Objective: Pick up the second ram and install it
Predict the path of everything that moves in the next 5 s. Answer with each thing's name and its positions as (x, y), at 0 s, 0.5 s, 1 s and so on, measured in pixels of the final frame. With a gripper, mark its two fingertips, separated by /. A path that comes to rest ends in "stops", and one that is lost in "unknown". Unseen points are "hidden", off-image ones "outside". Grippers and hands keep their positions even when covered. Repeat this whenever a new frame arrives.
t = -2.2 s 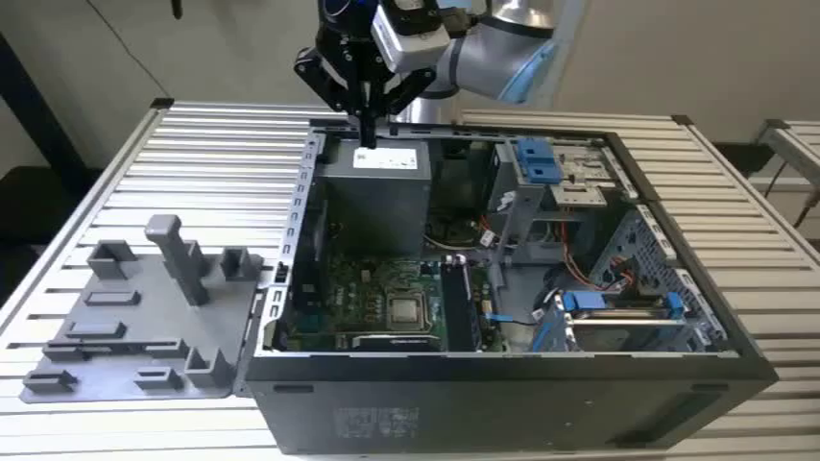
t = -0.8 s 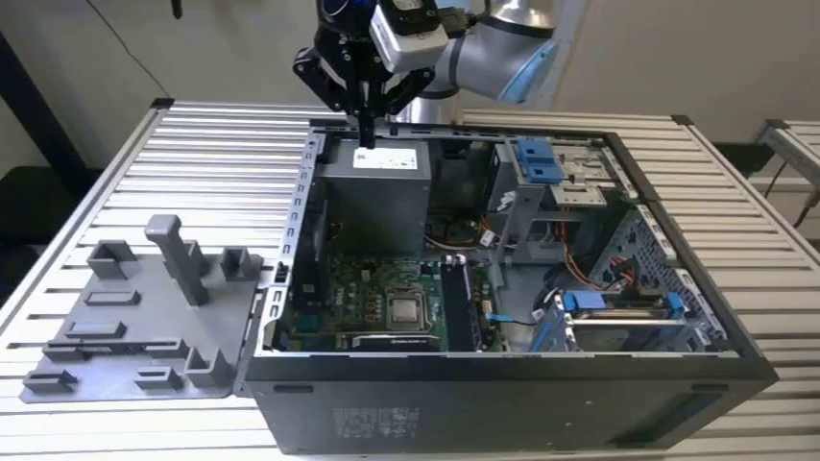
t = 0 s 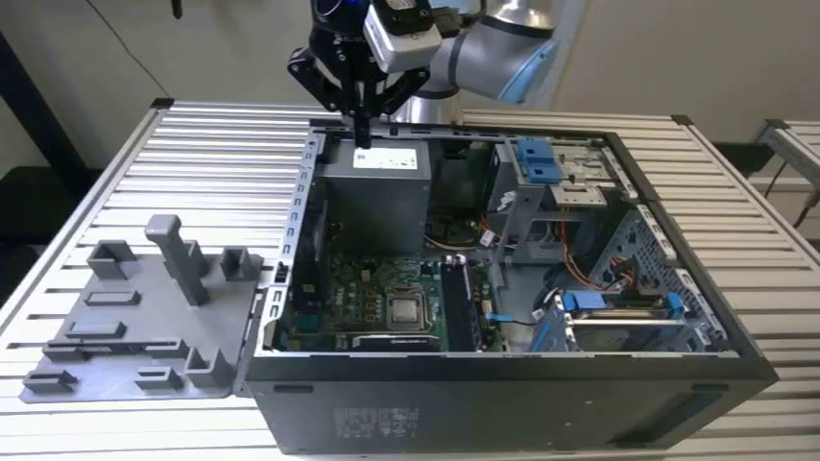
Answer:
gripper: (363, 142)/(362, 142) (358, 142)/(357, 142) (351, 142)/(350, 142) (344, 142)/(344, 142) (335, 142)/(334, 142) (326, 142)/(326, 142) (318, 142)/(318, 142) (308, 142)/(308, 142) (296, 142)/(296, 142) (285, 142)/(285, 142) (273, 142)/(273, 142)

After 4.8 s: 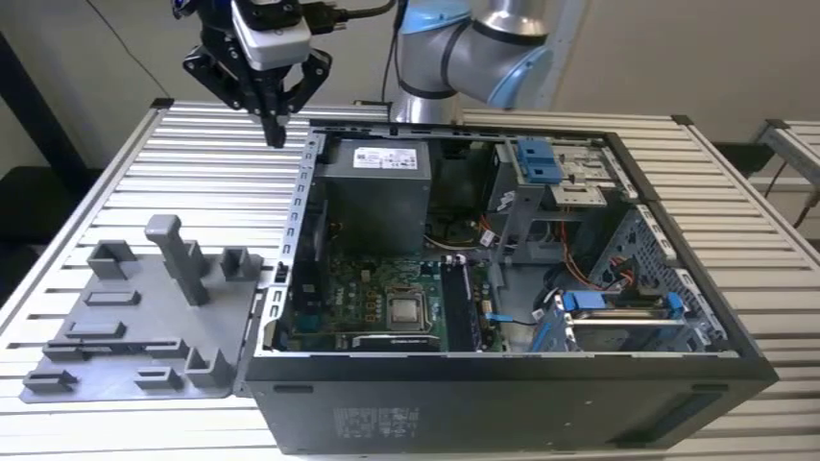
gripper: (278, 142)/(277, 142) (268, 143)/(267, 143) (260, 143)/(260, 143) (252, 143)/(252, 143) (244, 143)/(244, 143) (238, 143)/(237, 143) (230, 143)/(229, 143) (220, 143)/(219, 143) (207, 144)/(206, 144) (199, 144)/(198, 144) (187, 145)/(186, 145)

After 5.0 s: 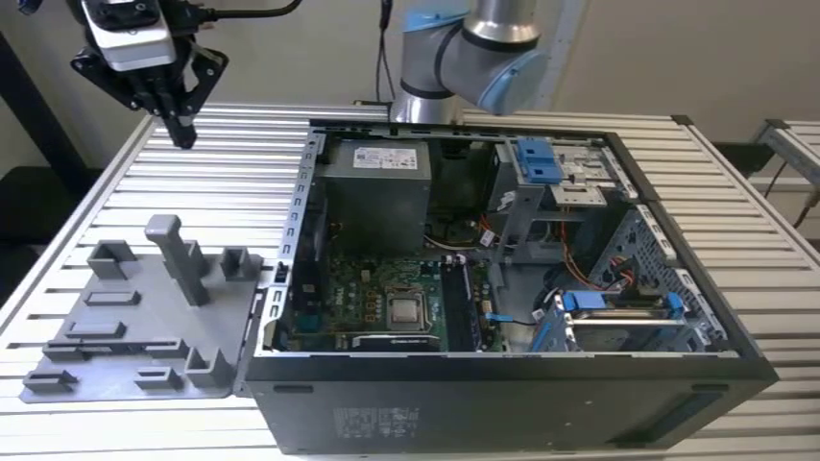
gripper: (187, 145)/(186, 145) (175, 145)/(174, 145) (159, 145)/(159, 145) (145, 146)/(144, 146) (129, 146)/(128, 146) (114, 147)/(113, 147) (103, 149)/(102, 149) (99, 150)/(98, 149) stops

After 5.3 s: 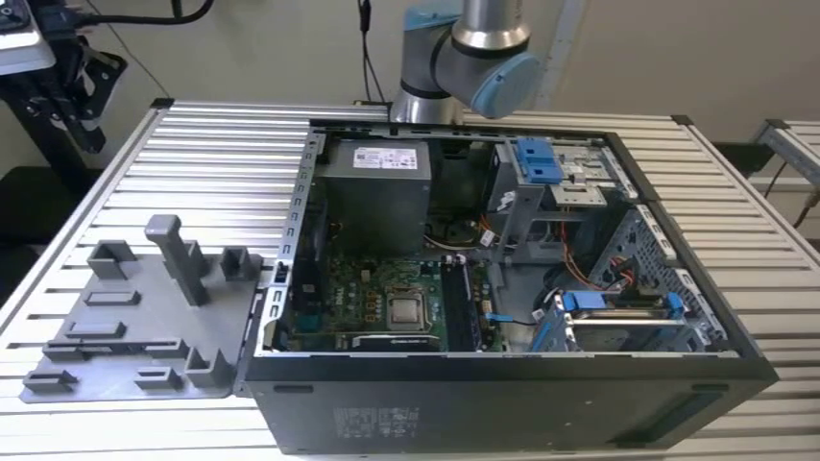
gripper: (93, 150)/(93, 150) (88, 153)/(87, 153) (81, 161)/(80, 161) (77, 167)/(76, 167) (75, 171)/(74, 171) (70, 178)/(70, 178) (65, 186)/(65, 186) (59, 195)/(59, 195) (53, 205)/(52, 205) (47, 214)/(46, 214) (42, 222)/(41, 222)

